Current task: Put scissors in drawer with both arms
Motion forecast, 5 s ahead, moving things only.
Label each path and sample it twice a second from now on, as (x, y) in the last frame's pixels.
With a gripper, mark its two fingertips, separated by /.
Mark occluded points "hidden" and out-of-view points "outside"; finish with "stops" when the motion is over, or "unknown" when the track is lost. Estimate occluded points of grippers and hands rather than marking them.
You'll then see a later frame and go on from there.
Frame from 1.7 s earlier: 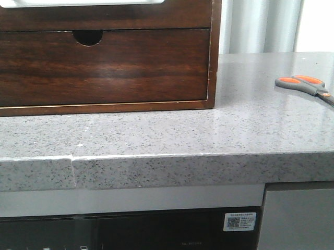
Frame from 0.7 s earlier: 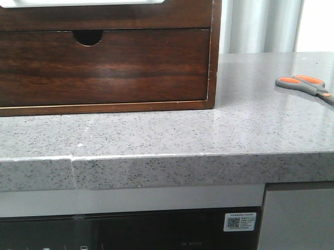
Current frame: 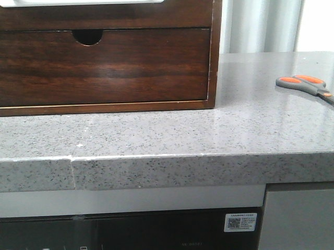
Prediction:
left gripper: outside outside outside outside (33, 4)/(33, 0) (40, 3)/(40, 0) (45, 2)/(45, 0) (48, 2)/(48, 0) (53, 4)/(53, 0) (52, 4)/(52, 0) (40, 5)/(40, 0)

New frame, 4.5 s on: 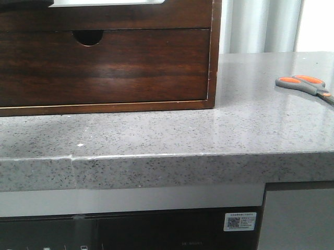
wooden drawer with white handle: (102, 11) (102, 13) (103, 16) (104, 18) (106, 18) stops
left gripper: (53, 4)/(53, 0) (40, 5)/(40, 0) outside outside outside outside outside outside outside outside outside
right gripper: outside outside outside outside outside outside outside outside outside (309, 75)/(333, 72) (305, 88)/(333, 85)

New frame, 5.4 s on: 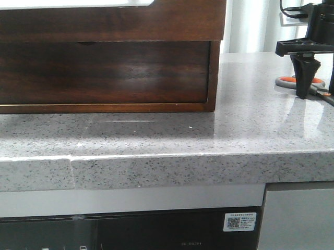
grey and orange scissors: (310, 88) (310, 69) (312, 39) hidden hidden hidden hidden hidden hidden hidden hidden
right gripper: (302, 98)/(333, 95) (314, 76)/(329, 74) (317, 45)/(331, 43) outside outside outside outside outside outside outside outside

